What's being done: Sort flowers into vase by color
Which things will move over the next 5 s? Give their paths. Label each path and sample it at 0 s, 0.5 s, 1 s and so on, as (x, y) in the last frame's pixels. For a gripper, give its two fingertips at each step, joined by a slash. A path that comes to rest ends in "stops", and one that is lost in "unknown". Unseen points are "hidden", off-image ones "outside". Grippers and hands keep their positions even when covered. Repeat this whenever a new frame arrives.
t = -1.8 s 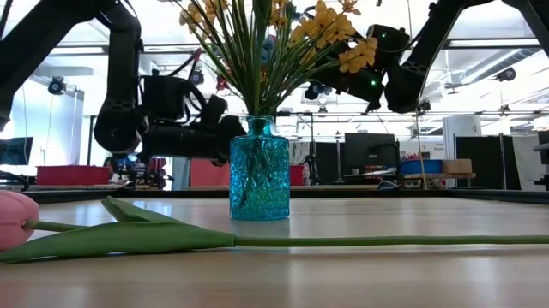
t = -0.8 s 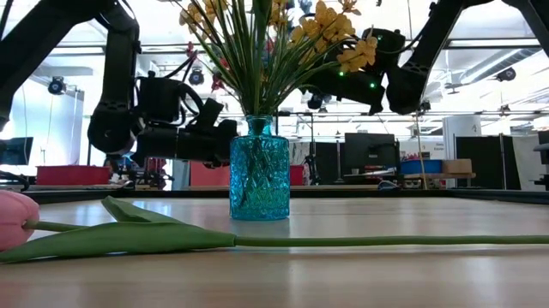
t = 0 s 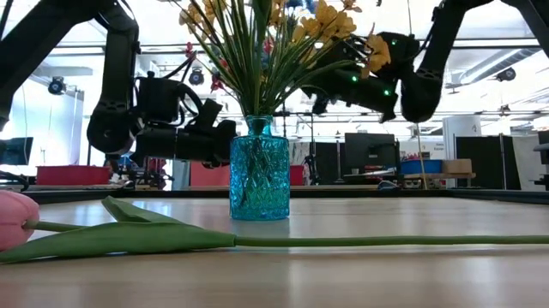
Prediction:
blue flower bunch: (280, 41) (262, 37) (250, 44) (245, 49) (245, 49) (246, 51) (247, 52) (248, 52) (248, 53) (246, 55) (244, 56)
robot's right gripper: (284, 70)/(284, 71) (275, 45)/(275, 45) (267, 46)/(267, 47) (260, 50)/(261, 51) (261, 46)/(261, 47) (260, 50)/(260, 50) (263, 47)/(263, 47) (261, 60)/(261, 60) (263, 60)/(263, 60) (263, 73)/(263, 73) (262, 81)/(262, 82)

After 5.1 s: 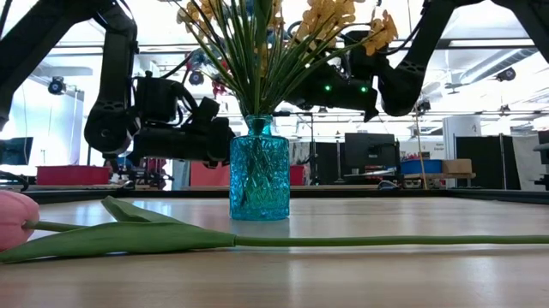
blue flower bunch: (244, 56) (243, 62) (242, 67) (242, 68) (250, 63) (259, 65) (265, 66) (271, 67) (276, 66) (266, 65) (254, 65)
robot's right gripper: (261, 84)/(261, 85) (257, 104)/(257, 104) (256, 115)/(256, 115) (256, 117)/(256, 118) (260, 113)/(264, 122) (282, 94)/(286, 108) (308, 84)/(312, 104) (329, 78)/(333, 99) (331, 66)/(336, 90) (311, 66)/(318, 91) (294, 70)/(304, 91)

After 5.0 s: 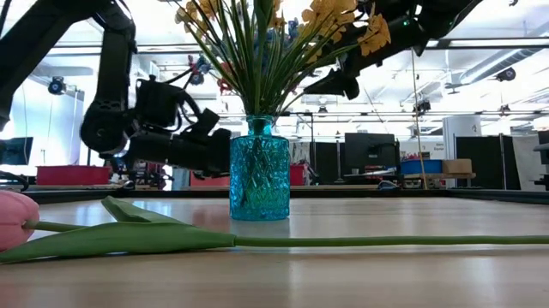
robot's left gripper: (253, 167)/(259, 165) (223, 146)/(226, 143) (222, 76)/(223, 70) (240, 55)/(242, 54) (233, 7)/(235, 8) outside (295, 28)/(298, 31) (298, 33)/(299, 35) (300, 34)/(300, 34) (297, 40)/(297, 40) (294, 41)/(294, 42)
robot's right gripper: (294, 70)/(304, 91) (295, 72)/(308, 96) (288, 67)/(301, 91) (283, 75)/(297, 97) (282, 72)/(297, 95) (284, 70)/(299, 93) (284, 69)/(299, 92) (284, 68)/(299, 91) (283, 64)/(297, 88) (278, 49)/(291, 75) (286, 38)/(298, 64)

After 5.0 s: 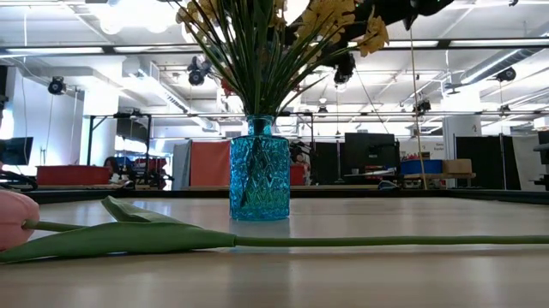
pink tulip: (249, 234) (249, 234) (249, 234) (249, 234) (249, 234) (249, 234) (249, 234) (249, 234) (249, 234) (263, 217) (334, 133)
robot's left gripper: (294, 41)/(294, 42) (293, 40)/(295, 44) (292, 33)/(295, 38) outside outside outside outside (20, 15)/outside outside outside outside
robot's right gripper: (286, 38)/(298, 64) (296, 26)/(308, 53) (304, 12)/(314, 40) (305, 11)/(314, 38) outside/(362, 26) outside/(413, 37) outside/(514, 11) outside/(451, 29) (303, 73)/(319, 105) (195, 177)/(221, 172) (201, 213)/(202, 212)

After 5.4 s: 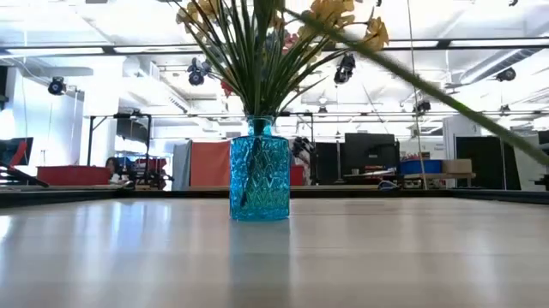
pink tulip: (390, 65) (363, 42) (294, 20) hidden hidden hidden hidden hidden hidden hidden hidden

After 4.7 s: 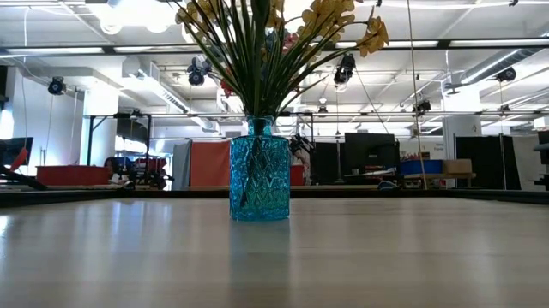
pink tulip: hidden hidden hidden (294, 19) (284, 21) (282, 24) (277, 24) (271, 24) stops
red flower bunch: (255, 80) (255, 80) (255, 80) (255, 80) (255, 80) (273, 82) stops
robot's left gripper: outside outside outside outside outside (121, 16)/outside (142, 90)/(138, 69) (197, 129)/(205, 113) (207, 147)/(215, 130) (209, 150)/(220, 138) (230, 174)/(245, 170)

